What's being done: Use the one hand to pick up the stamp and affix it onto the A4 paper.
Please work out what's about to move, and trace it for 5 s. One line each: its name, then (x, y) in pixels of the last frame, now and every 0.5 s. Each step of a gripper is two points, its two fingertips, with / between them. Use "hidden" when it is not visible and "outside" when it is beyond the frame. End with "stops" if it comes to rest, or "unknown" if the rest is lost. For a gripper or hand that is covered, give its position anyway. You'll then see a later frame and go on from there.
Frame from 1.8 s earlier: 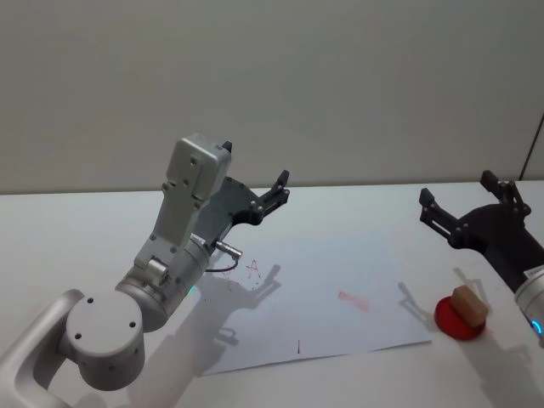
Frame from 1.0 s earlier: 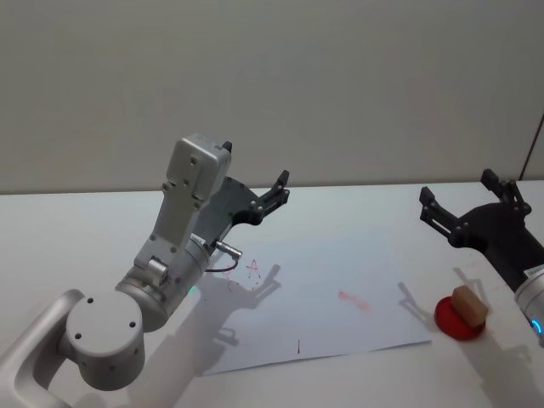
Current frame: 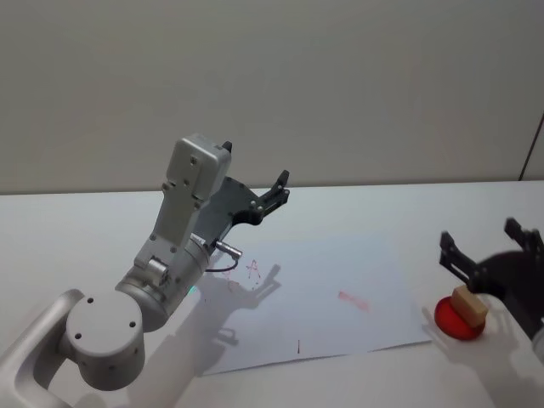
wooden block stamp: (469, 307) (469, 307) (469, 307) (469, 307) (470, 307) (469, 304) (455, 291) (421, 266) (402, 260) (400, 275) (388, 275)
robot's right gripper: (445, 242)/(506, 228) (461, 287)/(523, 274) (457, 306)/(516, 292) (447, 311)/(502, 294) (449, 307)/(486, 296) (459, 304)/(472, 300) (448, 283)/(460, 279) (399, 244)/(410, 239) (392, 261)/(403, 256) (392, 277)/(402, 273) (376, 271)/(386, 266)

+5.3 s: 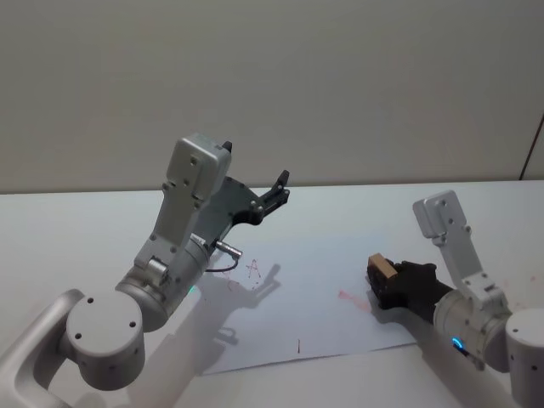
wooden block stamp: (382, 273) (382, 278) (377, 247) (371, 216) (397, 173) (438, 199) (466, 252) (480, 281) (474, 295) (465, 300) (460, 303)
robot's right gripper: (373, 273)/(383, 268) (374, 281)/(384, 276) (371, 278)/(381, 273) (359, 219)/(369, 215) (387, 159)/(400, 156) (427, 194)/(439, 192) (457, 254)/(469, 251) (468, 280)/(480, 277) (462, 295)/(474, 292) (454, 298)/(467, 294) (439, 302)/(474, 290)

